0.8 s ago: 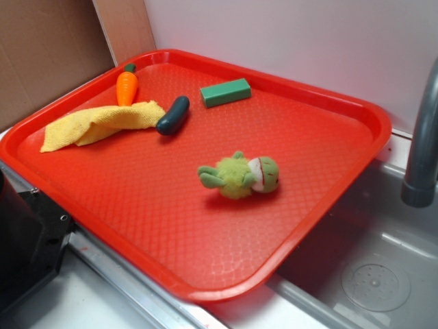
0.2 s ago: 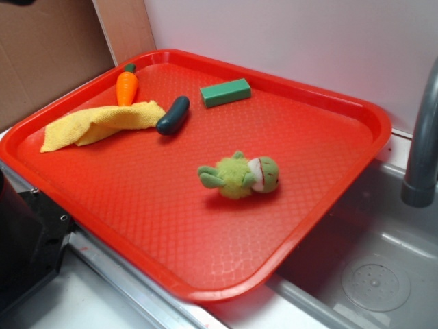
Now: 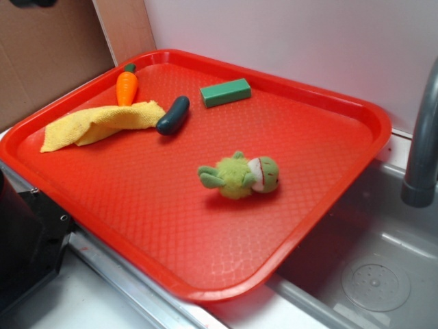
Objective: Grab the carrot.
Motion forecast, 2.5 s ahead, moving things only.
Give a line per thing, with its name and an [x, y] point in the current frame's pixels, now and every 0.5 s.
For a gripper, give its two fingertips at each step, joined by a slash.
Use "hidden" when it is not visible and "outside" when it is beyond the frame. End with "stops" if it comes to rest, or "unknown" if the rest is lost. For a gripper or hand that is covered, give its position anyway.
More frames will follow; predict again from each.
robot's right gripper: outside/[45, 4] [26, 33]/[78, 26] [81, 63]/[128, 58] [114, 83]/[155, 78] [133, 92]/[162, 88] [127, 94]/[157, 92]

